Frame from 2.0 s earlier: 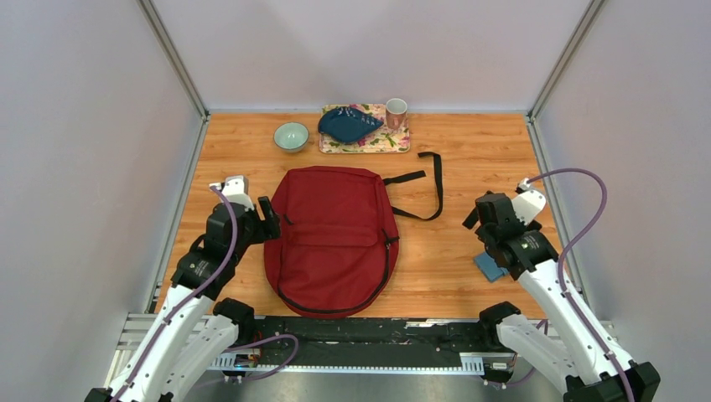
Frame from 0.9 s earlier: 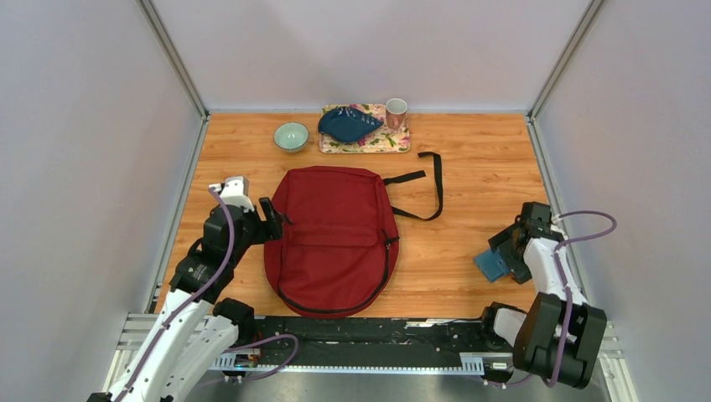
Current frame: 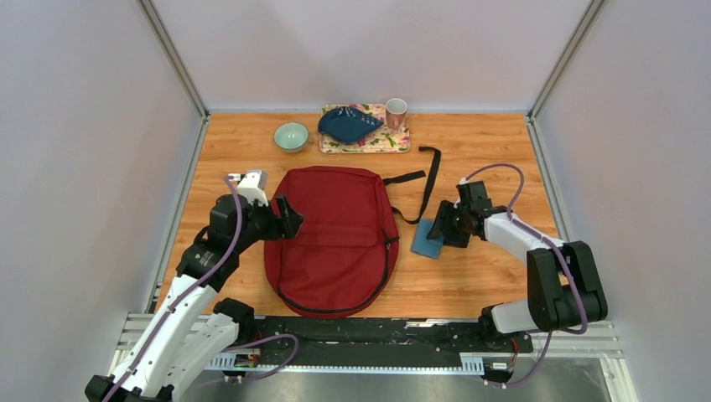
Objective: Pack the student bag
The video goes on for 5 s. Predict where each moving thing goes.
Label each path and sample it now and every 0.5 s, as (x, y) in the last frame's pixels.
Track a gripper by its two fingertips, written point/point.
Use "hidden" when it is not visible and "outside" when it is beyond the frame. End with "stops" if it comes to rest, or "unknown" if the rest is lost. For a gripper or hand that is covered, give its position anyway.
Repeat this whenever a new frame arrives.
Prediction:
robot's left gripper: (279, 216)/(302, 216) (288, 214)/(310, 217) (284, 212)/(308, 215) (276, 209)/(302, 211) (279, 213)/(304, 216) (276, 207)/(302, 209) (271, 208)/(299, 211) (258, 207)/(288, 208) (268, 216)/(296, 220) (280, 223)/(305, 227) (282, 227)/(307, 230)
robot's right gripper: (429, 237)/(444, 242) (434, 238)/(452, 246) (437, 238)/(456, 246) (440, 239)/(459, 247) (437, 239)/(456, 248) (437, 233)/(455, 243) (441, 229)/(460, 239) (441, 229)/(460, 239) (442, 232)/(461, 241) (430, 234)/(449, 243) (425, 224)/(431, 228)

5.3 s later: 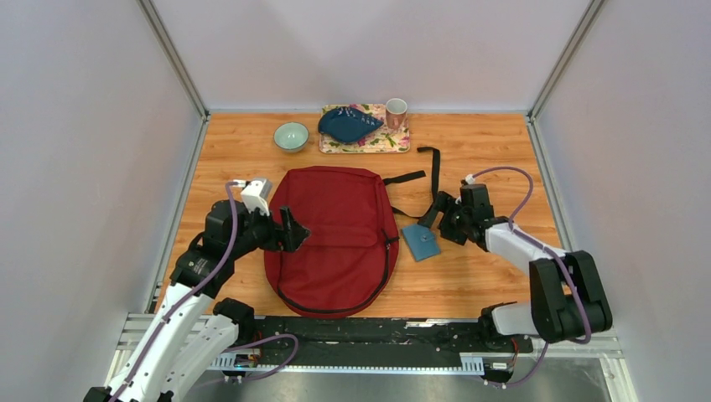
small blue wallet: (421, 241) (415, 240) (403, 238) (396, 237) (396, 237) (396, 237) (396, 237) (414, 243) (432, 249) stops
robot's left gripper: (284, 227)/(308, 230) (286, 226)/(310, 229) (286, 227)/(311, 230) (286, 227)/(310, 229) (283, 226)/(308, 228) (285, 227)/(310, 229) (287, 227)/(311, 229) (298, 214)/(320, 218) (360, 201)/(382, 213) (414, 221)/(429, 235) (418, 243)/(431, 255)
robot's right gripper: (420, 221)/(441, 233) (419, 237)/(434, 245) (408, 241)/(415, 244) (404, 243)/(404, 243) (419, 239)/(419, 239) (414, 229)/(417, 231) (396, 229)/(398, 230) (411, 233)/(414, 234) (437, 234)/(456, 245) (469, 247)/(484, 267) (454, 249)/(467, 268)

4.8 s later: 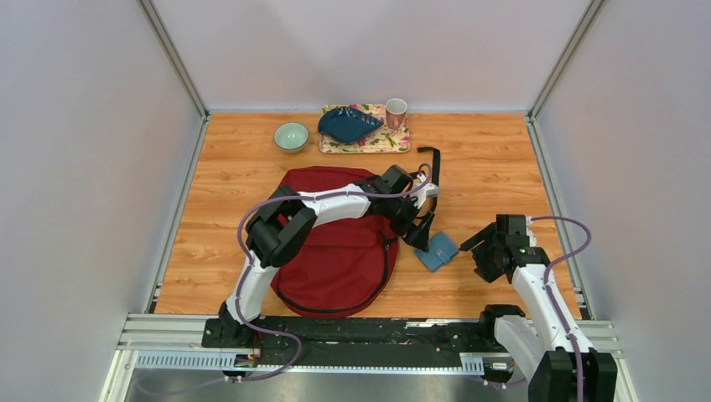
small blue wallet: (437, 251) (438, 252) (439, 255) (439, 255) (429, 233) (424, 217) (426, 218) (429, 216) stops
robot's left gripper: (415, 239)/(429, 251) (424, 248)/(435, 259) (428, 254)/(431, 256) (430, 255)/(430, 255) (419, 233)/(419, 233) (412, 221)/(412, 221) (414, 222)/(414, 222) (416, 221)/(416, 221) (418, 220)/(418, 220) (414, 220)/(416, 222) (352, 197)/(372, 208)
robot's right gripper: (462, 248)/(475, 268) (447, 246)/(458, 263) (449, 253)/(452, 257) (449, 250)/(456, 260) (449, 227)/(463, 240) (433, 220)/(443, 226) (432, 218)/(442, 222) (431, 218)/(437, 220) stops

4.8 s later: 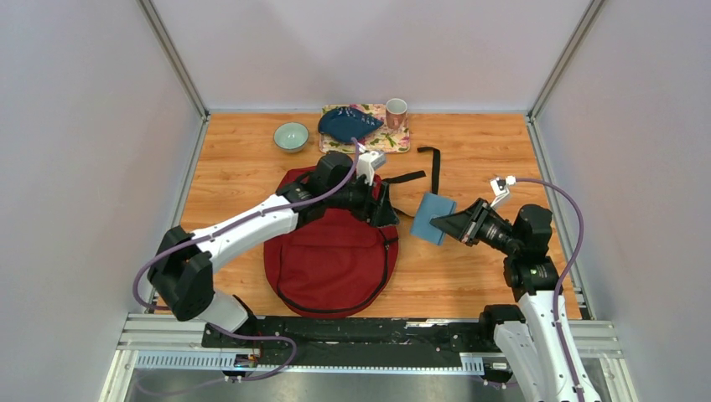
red backpack: (331, 240) (331, 240) (331, 240) (331, 240) (331, 240) (331, 240) (334, 240) (350, 236) (362, 232) stops
small blue wallet: (433, 219) (433, 221) (433, 222) (432, 223) (431, 225) (431, 225) (425, 229) (414, 230) (394, 228) (369, 232) (365, 227)
robot's left gripper: (381, 210)/(398, 220) (317, 187)/(338, 203) (302, 199)/(320, 218) (308, 218)/(323, 237) (305, 221)/(321, 239) (313, 220)/(316, 223) (319, 219)/(319, 219) (352, 205)/(352, 205) (355, 208)/(355, 208) (352, 210)/(352, 210) (351, 213)/(351, 213)
robot's right gripper: (432, 220)/(433, 220) (432, 222)/(433, 222) (432, 223)/(433, 223) (431, 226)/(432, 226) (431, 225)/(431, 226) (430, 227)/(431, 227) (423, 231)/(424, 232) (417, 232)/(418, 232) (397, 225)/(397, 225) (369, 231)/(369, 232) (363, 221)/(364, 222)

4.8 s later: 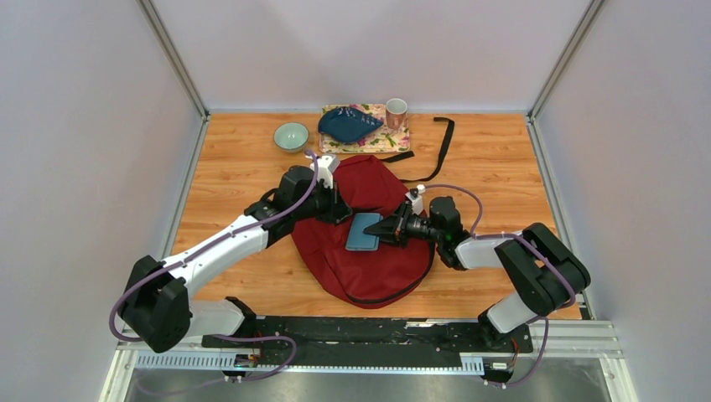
small blue wallet: (364, 232) (367, 220) (370, 209) hidden hidden hidden hidden hidden hidden hidden hidden
robot's left gripper: (351, 211)/(351, 211) (352, 212)/(352, 212) (355, 212)/(355, 212) (355, 212)/(355, 212) (354, 212)/(354, 212) (353, 211)/(353, 211) (350, 212)/(351, 213) (348, 216)/(361, 218) (356, 225)/(368, 230) (360, 232)/(369, 238) (362, 247)/(363, 247)
robot's right gripper: (365, 229)/(365, 230) (363, 212)/(363, 213) (368, 201)/(369, 202) (360, 200)/(365, 207) (366, 209)/(368, 210) (352, 202)/(352, 202) (378, 198)/(390, 204) (401, 207)/(414, 212) (401, 209)/(414, 214) stops

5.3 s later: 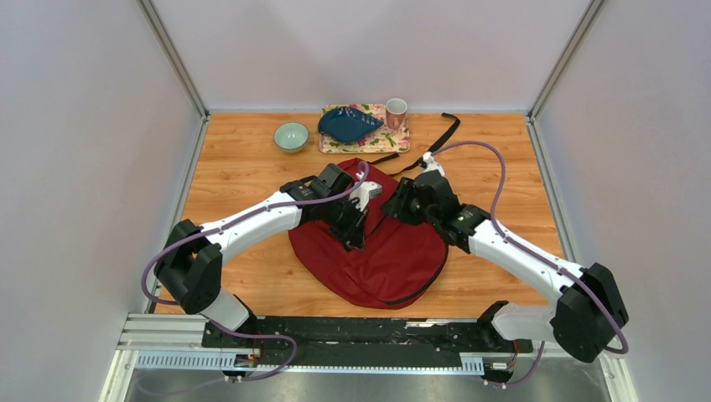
robot's left gripper: (363, 248)/(363, 248) (361, 249)/(367, 254) (364, 254)/(366, 257) (366, 257)/(366, 257) (369, 259)/(369, 259) (369, 257)/(369, 257) (344, 224)/(358, 235) (306, 259)/(324, 257) (316, 252)/(334, 247) (323, 242)/(323, 242) (304, 215)/(304, 215)
robot's right gripper: (382, 208)/(392, 211) (375, 214)/(381, 216) (375, 208)/(383, 210) (371, 225)/(378, 227) (363, 210)/(370, 211) (368, 211)/(376, 213) (385, 220)/(393, 221) (386, 228)/(395, 228) (382, 233)/(391, 233) (379, 237)/(387, 237) (353, 240)/(362, 238)

